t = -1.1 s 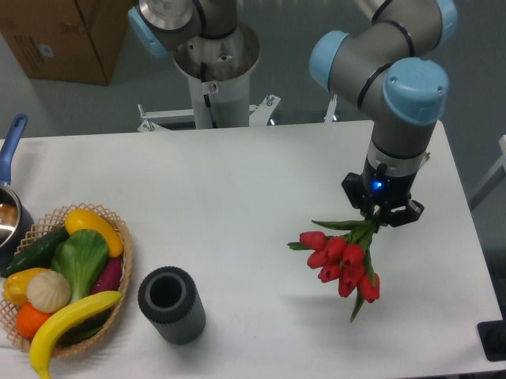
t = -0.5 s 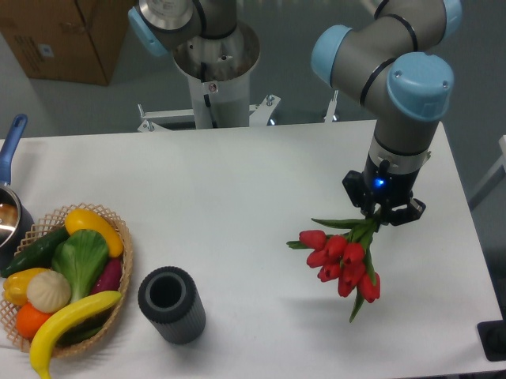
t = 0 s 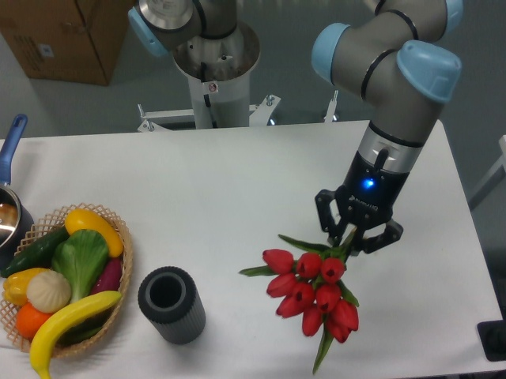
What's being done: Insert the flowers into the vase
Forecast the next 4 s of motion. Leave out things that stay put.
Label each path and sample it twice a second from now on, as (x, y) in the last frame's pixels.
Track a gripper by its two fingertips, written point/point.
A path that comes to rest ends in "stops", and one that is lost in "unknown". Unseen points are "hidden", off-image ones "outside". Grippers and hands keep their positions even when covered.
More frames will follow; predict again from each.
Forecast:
red tulip bouquet: (314, 290) (242, 283) (128, 258) (100, 253) (97, 255) (94, 256) (103, 263) (116, 273) (129, 282)
gripper: (333, 259)/(333, 259) (267, 276)/(267, 276) (163, 271)/(163, 271) (104, 264)/(104, 264) (116, 267)/(116, 267) (122, 274)/(120, 270) (143, 293)/(130, 265) (176, 298)/(151, 252) (205, 287)/(176, 244)

